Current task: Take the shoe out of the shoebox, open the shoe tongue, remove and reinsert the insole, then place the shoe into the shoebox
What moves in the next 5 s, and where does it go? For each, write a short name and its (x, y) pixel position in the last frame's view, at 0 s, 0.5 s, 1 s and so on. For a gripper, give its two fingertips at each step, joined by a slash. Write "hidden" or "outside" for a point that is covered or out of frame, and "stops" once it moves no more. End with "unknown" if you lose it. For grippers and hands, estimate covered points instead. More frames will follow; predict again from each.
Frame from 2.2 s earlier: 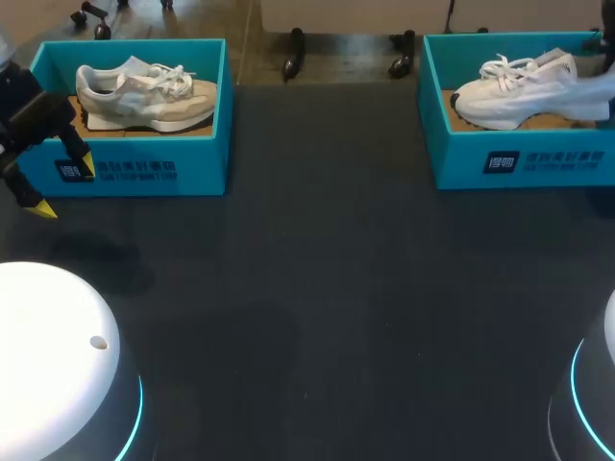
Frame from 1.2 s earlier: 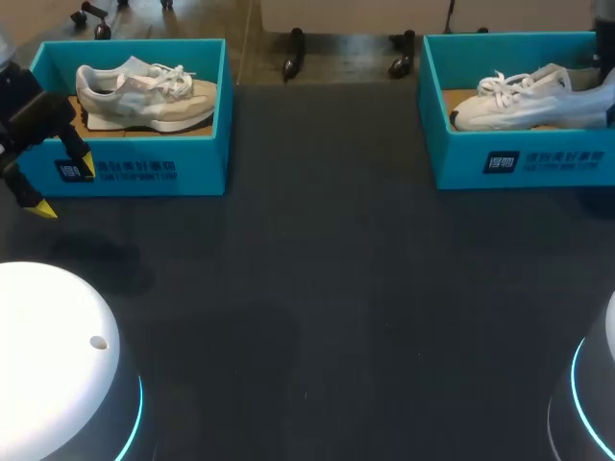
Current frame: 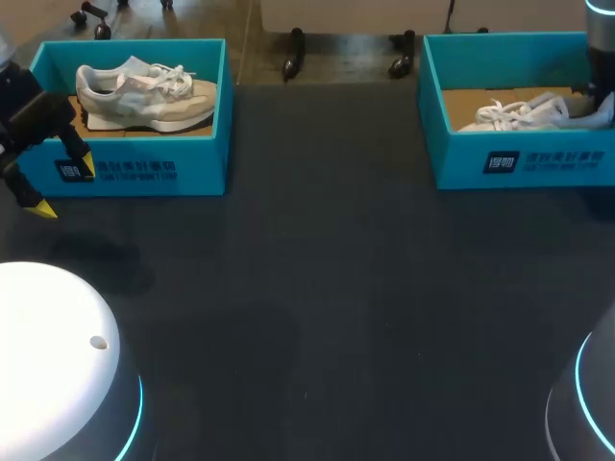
robot's left gripper: (88, 178)/(54, 215) (88, 178)/(54, 215) (88, 178)/(54, 215) (88, 178)/(54, 215) (88, 178)/(54, 215) (88, 178)/(54, 215) (88, 178)/(54, 215) (88, 178)/(54, 215) (88, 178)/(54, 215) (80, 155)/(65, 190) (33, 105)/(46, 131)
robot's right gripper: (606, 123)/(613, 121) (605, 130)/(612, 129) (603, 132)/(610, 131) (600, 136)/(607, 135) (589, 138)/(612, 135) (582, 121)/outside (587, 104)/outside (592, 112)/outside (589, 130)/outside stops

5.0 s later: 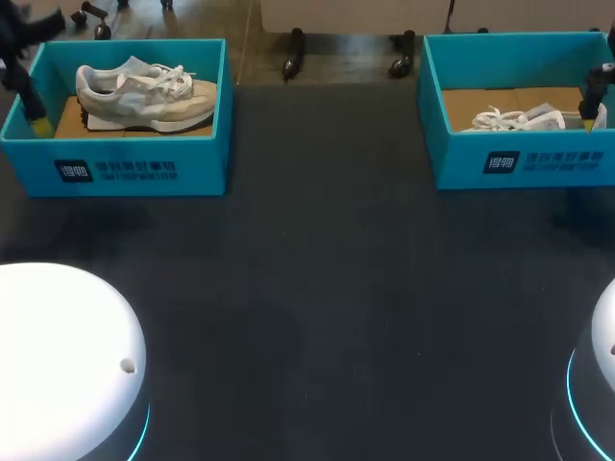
robot's left gripper: (33, 105)/(46, 131) outside/(32, 97) outside/(35, 90) outside/(32, 70) (1, 48)/(49, 52) (9, 46)/(55, 51) (34, 55)/(77, 62) (49, 57)/(91, 64) (56, 76)/(98, 80) (64, 86)/(106, 88) (66, 95)/(105, 96)

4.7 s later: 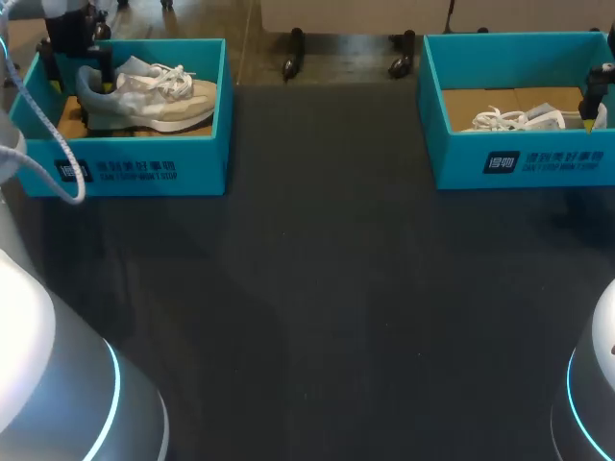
beige and white sneaker: (144, 98) (144, 98) (144, 98) (144, 98) (143, 95) (137, 84) (125, 58) (109, 27) (98, 16) (104, 18) (119, 31)
robot's left gripper: (65, 90)/(105, 91) (68, 98)/(105, 98) (73, 104)/(101, 103) (72, 100)/(99, 99) (79, 103)/(89, 103) (70, 94)/(78, 94) (55, 68)/(63, 68) (37, 30)/(45, 30) (19, 21)/(28, 21) (13, 20)/(23, 20) (37, 43)/(47, 44)

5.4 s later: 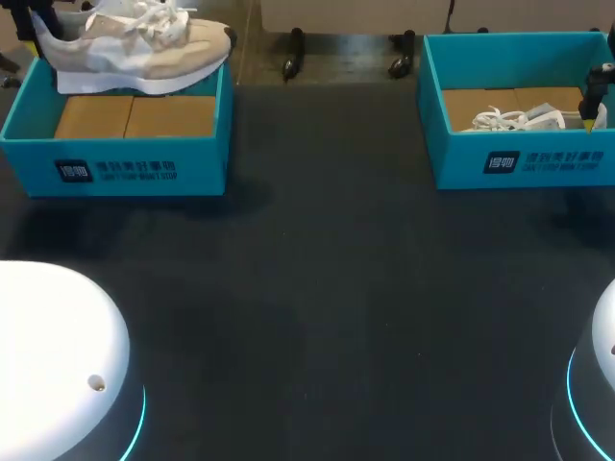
beige and white sneaker: (134, 54) (161, 71) (213, 123) (246, 155) (280, 199) (319, 261) (346, 303) (361, 320) (377, 330) (383, 336) (384, 338)
robot's left gripper: (43, 54)/(53, 55) (65, 70)/(75, 71) (118, 127)/(129, 128) (158, 166)/(169, 167) (165, 179)/(176, 181) (223, 264)/(234, 266) (238, 295)/(249, 296) (258, 312)/(269, 313) (277, 318)/(288, 319) (283, 320)/(293, 321) (281, 323)/(298, 325)

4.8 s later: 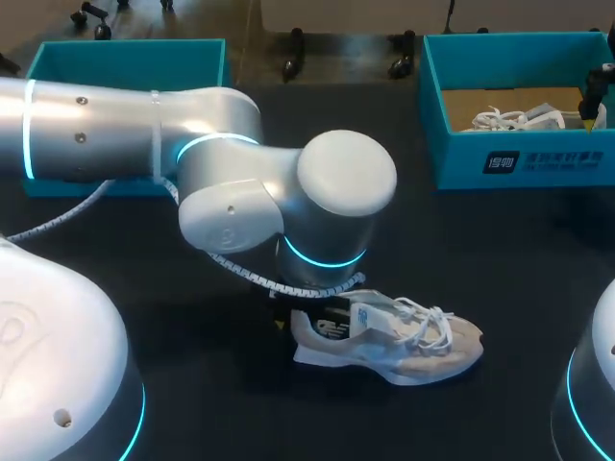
robot's left gripper: (284, 322)/(294, 324) (270, 318)/(311, 324) (266, 309)/(321, 314) (261, 287)/(319, 293) (237, 272)/(291, 295) (189, 247)/(235, 272) (174, 241)/(197, 271) (180, 257)/(189, 292) (191, 270)/(186, 311) (186, 284)/(174, 325) (186, 288)/(173, 329)

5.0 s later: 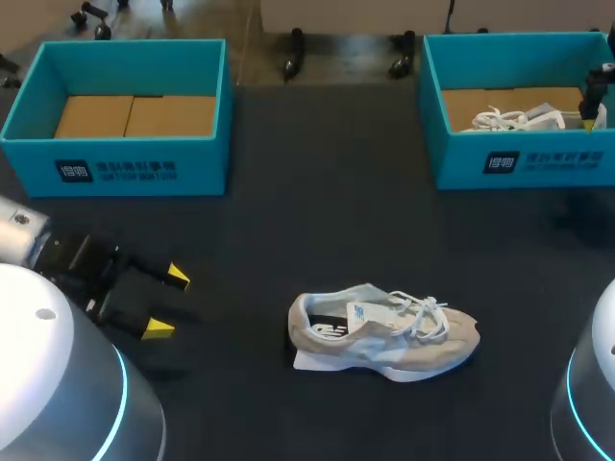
robot's left gripper: (186, 288)/(173, 329) (190, 294)/(177, 338) (193, 293)/(182, 336) (221, 298)/(214, 341) (232, 297)/(226, 339) (259, 308)/(253, 351) (280, 310)/(275, 353) (287, 312)/(284, 354) (297, 312)/(296, 355) (303, 308)/(303, 351) (310, 310)/(310, 353)

